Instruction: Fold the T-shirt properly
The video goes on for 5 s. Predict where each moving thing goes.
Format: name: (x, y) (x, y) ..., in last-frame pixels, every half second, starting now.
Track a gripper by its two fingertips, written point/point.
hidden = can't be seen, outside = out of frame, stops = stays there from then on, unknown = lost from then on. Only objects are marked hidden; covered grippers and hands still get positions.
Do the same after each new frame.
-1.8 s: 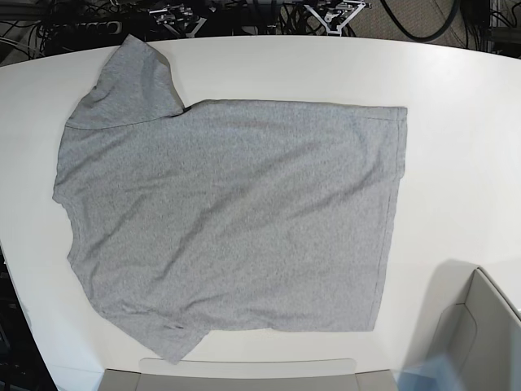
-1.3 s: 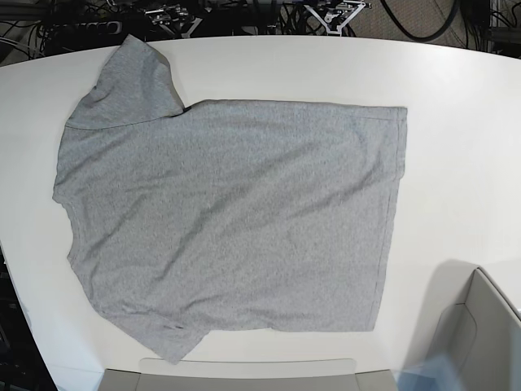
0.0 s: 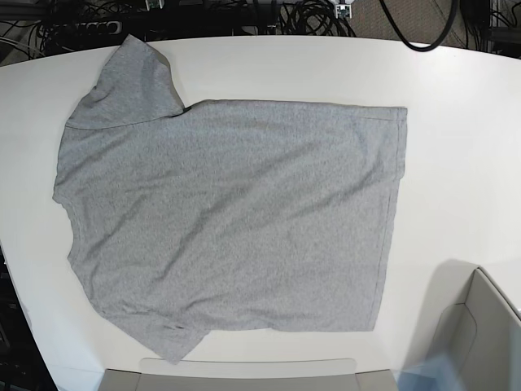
robot's left gripper: outside outside outside (380, 9)/(377, 10) (383, 40)/(372, 40) (358, 48)/(347, 47) (361, 63)/(350, 62) (370, 72)/(352, 72) (368, 88)/(353, 90) (399, 94)/(387, 98) (399, 106)/(390, 111)
robot's right gripper: outside outside outside (140, 4)/(133, 5) (91, 45)/(76, 42) (97, 71)/(87, 66) (104, 76)/(95, 70) (131, 78)/(122, 73) stops

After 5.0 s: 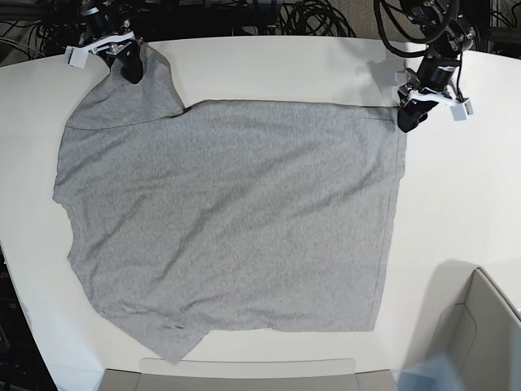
grey T-shirt: (223, 209) (223, 209) (225, 203) (244, 188) (253, 189) (254, 202) (256, 213) stops
robot's left gripper: (399, 106)/(390, 111) (378, 113)/(370, 116) (384, 95)/(383, 95) (415, 73)/(414, 73) (416, 89)/(415, 89) (423, 127)/(422, 127) (421, 155)/(420, 155) (412, 180)/(411, 181) (411, 181)/(410, 181) (416, 177)/(406, 181) (424, 165)/(413, 168)
robot's right gripper: (132, 78)/(122, 74) (132, 78)/(123, 74) (98, 80)/(97, 80) (97, 87)/(97, 87) (98, 113)/(97, 113) (89, 149)/(88, 149) (102, 173)/(102, 173) (104, 197)/(104, 197) (122, 213)/(122, 213) (132, 225)/(112, 231) (87, 222)/(65, 223)

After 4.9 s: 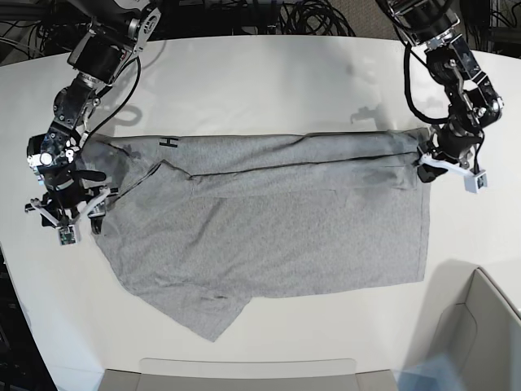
grey T-shirt: (254, 217) (254, 217) (254, 217) (254, 217) (254, 217) (254, 217) (254, 217) (255, 217) (255, 217) (251, 215) (247, 208)
robot's left gripper: (426, 174)/(415, 177) (426, 155)/(415, 158) (424, 143)/(412, 146) (422, 142)/(411, 144) (408, 145)/(396, 147) (408, 145)/(396, 146) (409, 145)/(397, 146) (425, 138)/(410, 142) (420, 141)/(407, 144) (392, 141)/(384, 141) (402, 137)/(400, 137)
robot's right gripper: (98, 232)/(75, 235) (48, 164)/(29, 158) (63, 148)/(44, 142) (48, 134)/(28, 129) (77, 168)/(56, 167) (91, 156)/(72, 154) (96, 161)/(78, 158) (98, 164)/(81, 162) (98, 164)/(81, 161) (94, 161)/(84, 161) (73, 147)/(70, 147)

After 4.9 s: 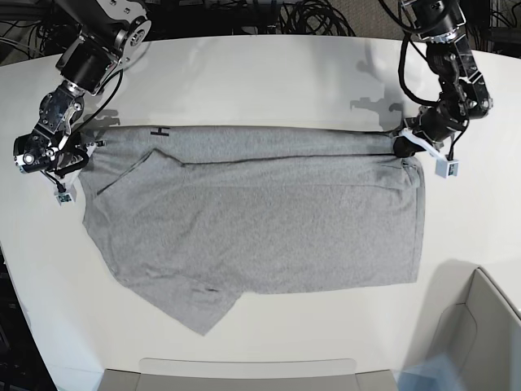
grey T-shirt: (247, 213) (251, 185) (257, 157) (256, 146) (253, 142) (253, 142) (253, 142) (253, 142) (252, 140) (246, 134) (243, 134)
robot's left gripper: (398, 139)/(396, 139) (410, 107)/(408, 107) (430, 76)/(428, 76) (449, 68)/(436, 66) (458, 74)/(444, 71) (484, 83)/(470, 80) (451, 136)/(442, 133) (428, 146)/(420, 143) (430, 146)/(421, 143) (435, 154)/(426, 151) (435, 155)/(427, 153)
robot's right gripper: (78, 154)/(76, 155) (66, 121)/(64, 121) (70, 98)/(67, 98) (65, 80)/(50, 83) (46, 96)/(29, 98) (40, 110)/(22, 111) (68, 197)/(49, 201) (156, 232)/(141, 239) (166, 208)/(152, 215) (126, 181)/(110, 189) (131, 246)/(114, 252)

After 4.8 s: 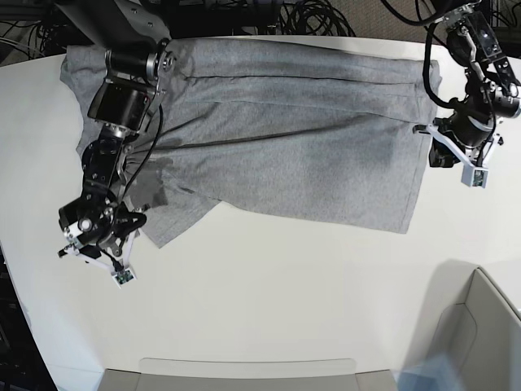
robot's left gripper: (436, 155)/(427, 152) (434, 153)/(426, 151) (434, 153)/(426, 151) (434, 154)/(426, 152) (434, 154)/(426, 152) (434, 154)/(426, 151) (434, 153)/(426, 151) (434, 153)/(426, 151) (439, 162)/(424, 158) (419, 213)/(404, 207) (399, 222)/(386, 218)
robot's right gripper: (120, 231)/(103, 239) (147, 229)/(132, 234) (160, 235)/(146, 238) (149, 249)/(134, 253) (137, 238)/(122, 239) (155, 242)/(141, 244) (151, 243)/(137, 246) (160, 242)/(146, 245) (167, 233)/(153, 236) (166, 230)/(152, 233) (165, 229)/(151, 232)

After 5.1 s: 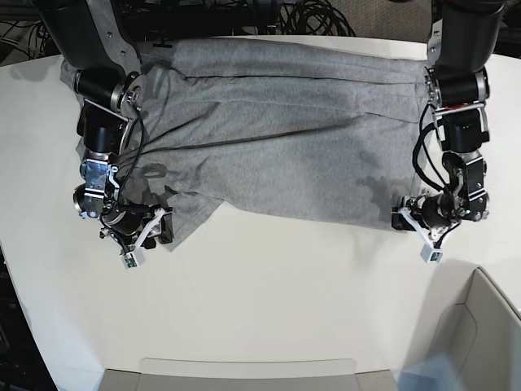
grey T-shirt: (243, 134) (243, 134) (243, 134) (245, 139) (253, 147) (258, 147) (256, 135) (255, 126) (253, 117) (252, 112) (260, 110)
robot's left gripper: (400, 221)/(387, 218) (399, 215)/(386, 210) (389, 211)/(387, 211) (403, 218)/(402, 218) (416, 234)/(414, 234) (433, 217)/(432, 217) (432, 196)/(431, 195) (453, 172)/(452, 171) (447, 134)/(446, 133) (449, 127)/(448, 126) (456, 121)/(454, 120)
robot's right gripper: (165, 229)/(151, 232) (165, 229)/(151, 233) (159, 232)/(158, 232) (162, 245)/(161, 245) (154, 283)/(153, 283) (138, 264)/(137, 265) (108, 232)/(107, 232) (96, 194)/(96, 194) (93, 163)/(92, 163) (89, 142)/(88, 143) (54, 129)/(54, 129)

